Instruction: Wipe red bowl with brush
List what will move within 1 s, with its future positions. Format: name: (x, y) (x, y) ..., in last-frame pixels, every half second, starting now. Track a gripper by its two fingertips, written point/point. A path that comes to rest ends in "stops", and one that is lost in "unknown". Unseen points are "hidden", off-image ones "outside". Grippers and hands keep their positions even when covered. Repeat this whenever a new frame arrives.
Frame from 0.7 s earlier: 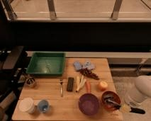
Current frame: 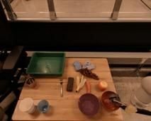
black-handled dish brush: (130, 107) (128, 105) (129, 108)
robot's right gripper: (128, 110)/(128, 109) (123, 107)/(123, 106) (127, 111)/(127, 110)

